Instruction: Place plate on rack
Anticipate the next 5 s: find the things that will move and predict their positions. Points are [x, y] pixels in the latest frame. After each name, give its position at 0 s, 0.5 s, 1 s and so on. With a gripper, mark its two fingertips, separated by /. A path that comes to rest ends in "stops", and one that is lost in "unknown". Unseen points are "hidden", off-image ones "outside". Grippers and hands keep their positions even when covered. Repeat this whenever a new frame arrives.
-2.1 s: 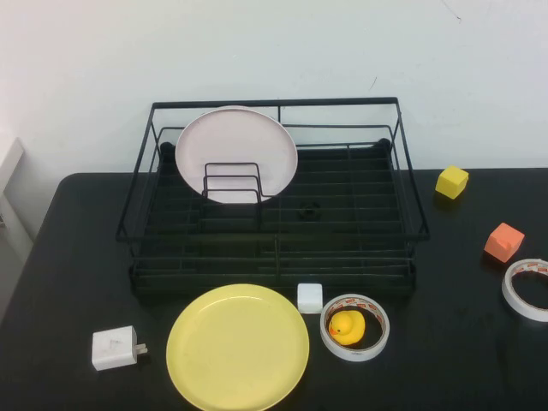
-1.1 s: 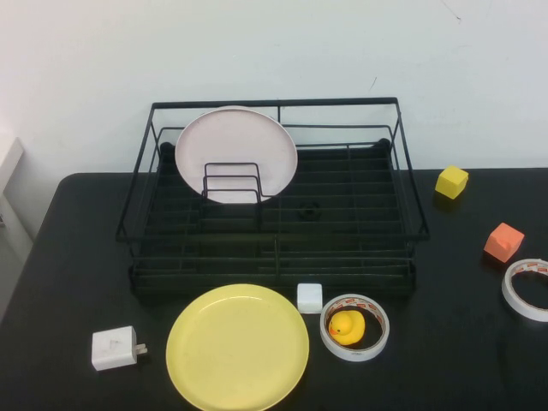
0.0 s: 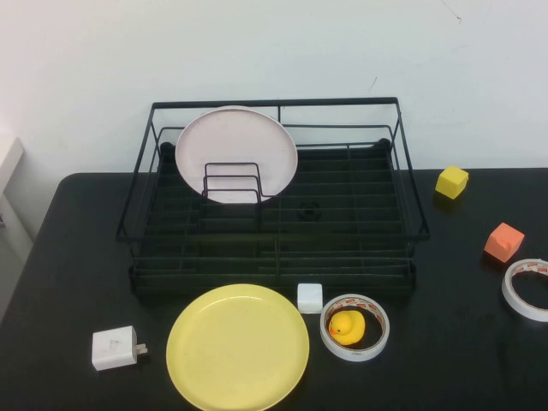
robot's right gripper: outside outside outside outside outside outside outside outside outside [431, 365]/[431, 365] [314, 366]/[315, 365]

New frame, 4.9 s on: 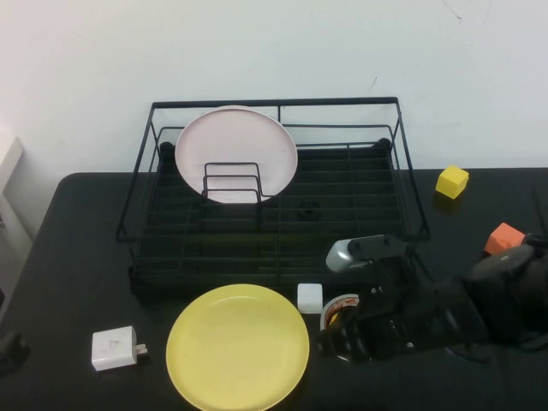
yellow plate: [238, 348] [238, 348] [234, 348] [222, 352] [216, 344] [219, 315] [224, 298] [199, 300] [189, 294] [161, 224] [190, 162]
robot's left gripper: outside outside outside outside [31, 330]/[32, 330] [121, 323]/[143, 290] [113, 346]/[149, 315] [92, 339]/[134, 314] [141, 327]/[149, 323] [108, 258]/[117, 258] [151, 141]/[159, 150]
robot's right gripper: [317, 366]/[318, 366] [280, 376]/[304, 378] [275, 363]/[301, 365] [294, 365]/[297, 366] [258, 332]/[259, 332] [283, 246]/[284, 246] [297, 245]/[298, 245] [286, 248]/[287, 247] [271, 239]/[271, 238] [242, 218]/[270, 177] [421, 226]/[421, 222]

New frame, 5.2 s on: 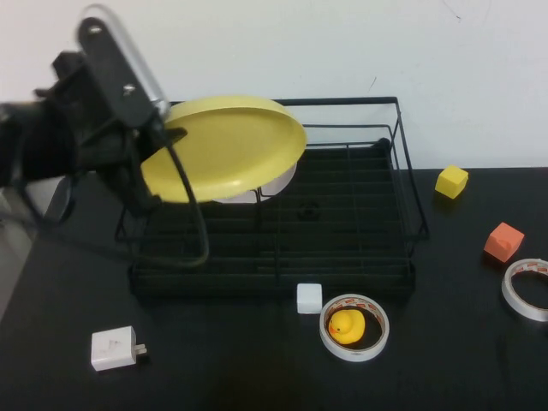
yellow plate: [222, 150] [229, 145] [230, 140] [226, 131] [234, 127] [238, 140] [235, 153] [232, 170] stops
robot's left gripper: [180, 122]/[186, 132] [207, 111]/[210, 119] [201, 102]/[203, 111] [205, 112]/[207, 120] [216, 99]/[219, 108] [222, 118]/[225, 126] [206, 103]/[217, 124] [174, 66]/[197, 96] outside outside [35, 287]/[36, 287]
robot's right gripper: [542, 347]/[542, 346] outside outside outside outside outside outside outside outside outside outside

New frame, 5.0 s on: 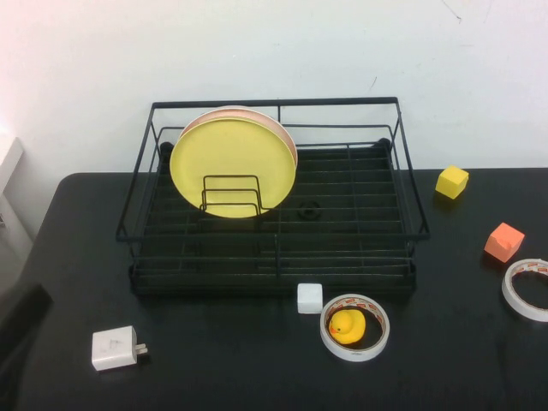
robot's left gripper: [35, 287]/[36, 287] [78, 360]/[78, 360] [5, 376]/[5, 377] outside outside outside stops

